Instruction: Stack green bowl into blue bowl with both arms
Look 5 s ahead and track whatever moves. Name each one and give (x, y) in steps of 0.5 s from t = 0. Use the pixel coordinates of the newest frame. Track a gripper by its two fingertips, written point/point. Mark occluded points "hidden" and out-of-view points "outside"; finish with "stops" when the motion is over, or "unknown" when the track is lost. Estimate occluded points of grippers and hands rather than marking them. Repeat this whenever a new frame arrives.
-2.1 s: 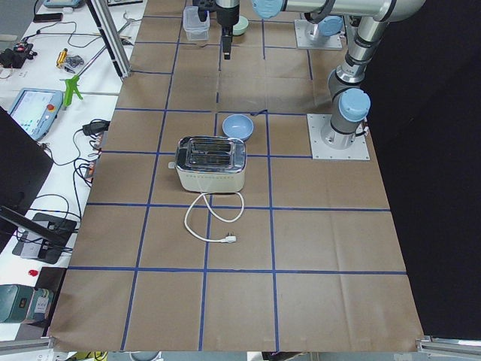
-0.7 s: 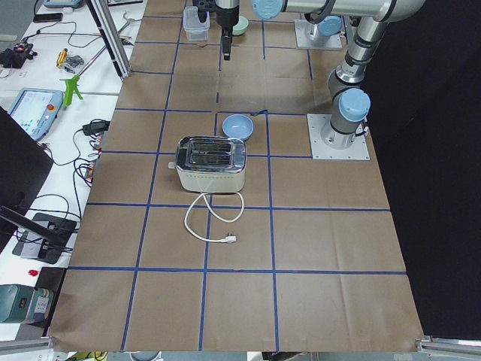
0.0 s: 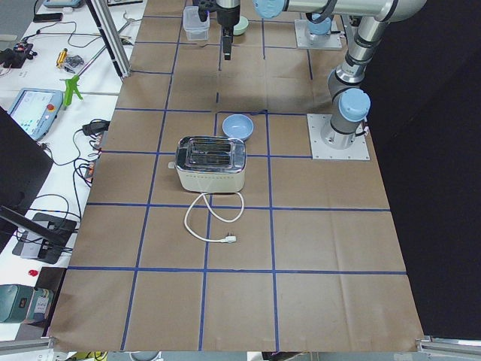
blue bowl: (238, 127) (238, 127) (238, 127) (238, 127) (238, 127) (239, 126) (233, 109) (224, 85) (217, 67) stops
robot's left gripper: (228, 60)/(229, 46) (229, 79)/(230, 63) (236, 106)/(238, 90) (238, 119)/(240, 105) (241, 123)/(243, 110) (242, 119)/(242, 117) (234, 101)/(234, 100) (222, 70)/(222, 70) (218, 58)/(218, 57) (221, 60)/(221, 59) (222, 61)/(222, 56)
robot's right gripper: outside outside (240, 5)/outside (239, 20)/(240, 11) (240, 27)/(241, 18) (237, 24)/(237, 20) (234, 19)/(234, 18) (229, 8)/(229, 8) outside outside outside

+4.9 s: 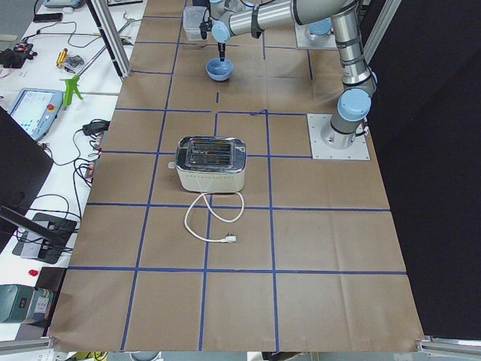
green bowl: hidden hidden (216, 11) (213, 26) (213, 45) (216, 54) (219, 62) stops
robot's left gripper: (223, 61)/(222, 58) (216, 54)/(216, 41) (223, 47)/(227, 33) (226, 53)/(229, 39) stops
robot's right gripper: outside outside outside (219, 22)/(219, 21) (219, 45)/(219, 45) (221, 53)/(222, 52) (224, 57)/(225, 56) (222, 58)/(225, 53) (216, 41)/(222, 33) (230, 5)/outside outside

